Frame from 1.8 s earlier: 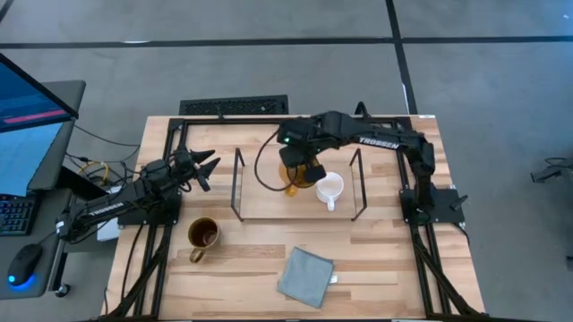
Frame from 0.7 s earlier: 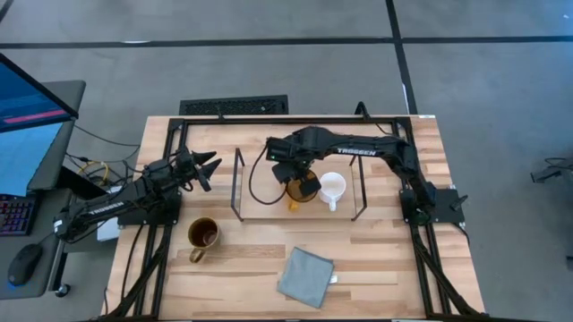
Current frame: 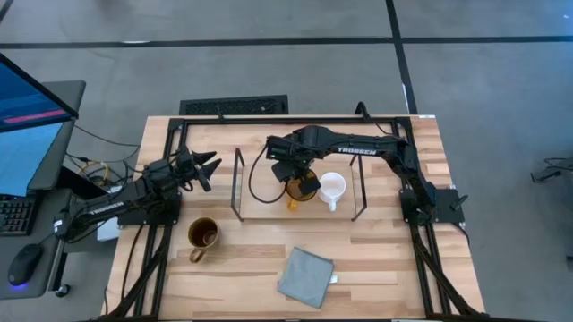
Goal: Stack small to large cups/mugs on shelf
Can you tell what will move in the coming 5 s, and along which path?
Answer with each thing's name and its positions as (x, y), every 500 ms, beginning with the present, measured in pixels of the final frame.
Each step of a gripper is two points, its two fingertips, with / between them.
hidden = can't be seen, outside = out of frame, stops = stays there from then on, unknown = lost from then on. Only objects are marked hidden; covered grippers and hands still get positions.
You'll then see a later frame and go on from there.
robot's right gripper: (293, 173)/(292, 172) (289, 179)/(288, 177) (288, 181)/(287, 179) (288, 180)/(287, 177) (288, 180)/(286, 177) (289, 180)/(286, 175) (287, 177)/(281, 165) (278, 174)/(272, 160) (274, 199)/(268, 185) (271, 214)/(266, 201) (278, 219)/(275, 206)

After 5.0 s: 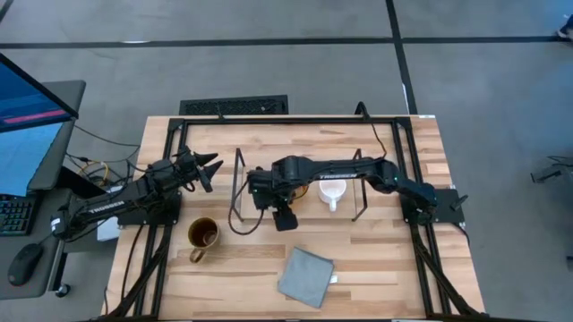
robot's left gripper: (219, 155)/(223, 161) (219, 155)/(223, 161) (219, 155)/(223, 161) (219, 155)/(223, 161) (219, 156)/(224, 162) (219, 156)/(224, 162) (219, 156)/(223, 162) (219, 156)/(223, 162) (219, 156)/(223, 162) (214, 147)/(219, 153) (205, 140)/(207, 149)
robot's right gripper: (278, 219)/(275, 206) (288, 216)/(285, 203) (292, 216)/(289, 203) (282, 216)/(280, 203) (263, 167)/(264, 152) (285, 107)/(289, 92) (331, 91)/(338, 77) (361, 118)/(368, 106) (374, 132)/(380, 123) (382, 131)/(390, 123) (382, 131)/(389, 123)

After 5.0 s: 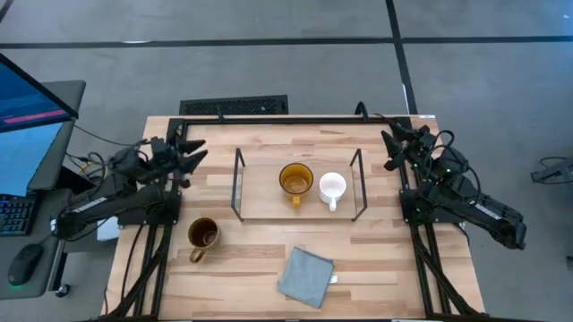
olive brown ceramic mug: (204, 236) (204, 236) (204, 236) (204, 236) (204, 236) (204, 236) (205, 235) (205, 234) (205, 234) (207, 233) (207, 220)
robot's left gripper: (205, 140)/(207, 149) (210, 163)/(210, 173) (197, 174)/(196, 184) (199, 192)/(197, 201) (203, 206)/(202, 215) (210, 214)/(209, 223) (208, 211)/(208, 220) (207, 213)/(207, 222) (207, 217)/(207, 218) (208, 216)/(208, 216) (203, 202)/(203, 202)

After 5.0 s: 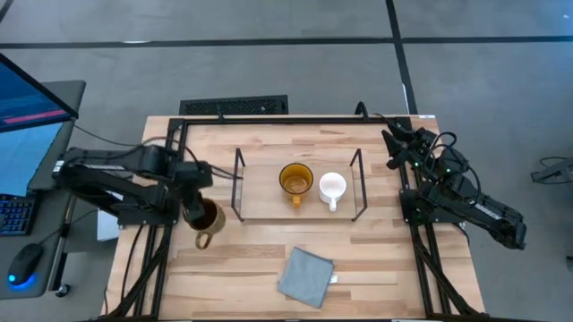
olive brown ceramic mug: (207, 220) (213, 189) (234, 172) (250, 168) (259, 171) (261, 176) (261, 178) (261, 179) stops
robot's left gripper: (203, 202)/(203, 202) (205, 171)/(205, 171) (229, 153)/(229, 153) (249, 148)/(249, 148) (254, 153)/(254, 153) (256, 160)/(256, 160) (258, 164)/(258, 164) stops

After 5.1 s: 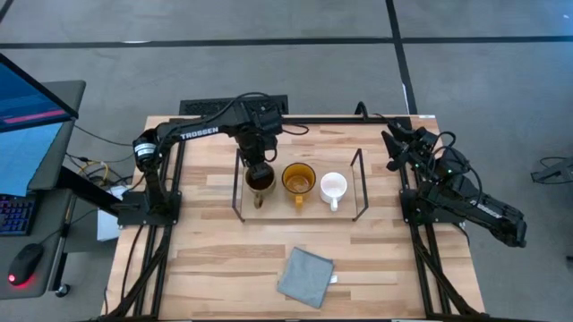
robot's left gripper: (256, 166)/(256, 166) (257, 172)/(257, 172) (257, 172)/(257, 172) (257, 174)/(257, 175) (256, 171)/(257, 172) (256, 171)/(256, 172) (256, 170)/(256, 172) (255, 169)/(257, 173) (255, 166)/(258, 172) (247, 127)/(251, 134) (229, 116)/(233, 124)

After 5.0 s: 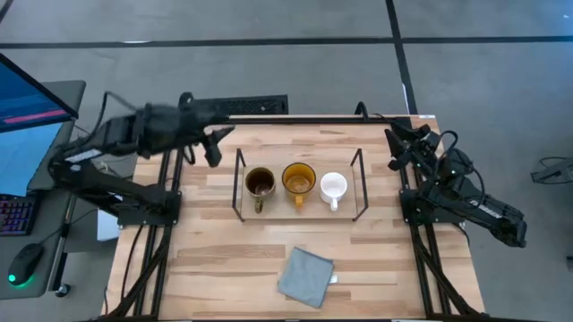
robot's left gripper: (229, 116)/(233, 124) (210, 139)/(215, 145) (203, 146)/(207, 152) (205, 149)/(209, 154) (214, 158)/(217, 163) stops
robot's right gripper: (385, 130)/(391, 122) (385, 129)/(393, 121) (380, 133)/(388, 125) (379, 136)/(386, 128) (377, 137)/(384, 129) (374, 139)/(381, 132) (370, 143)/(378, 135) stops

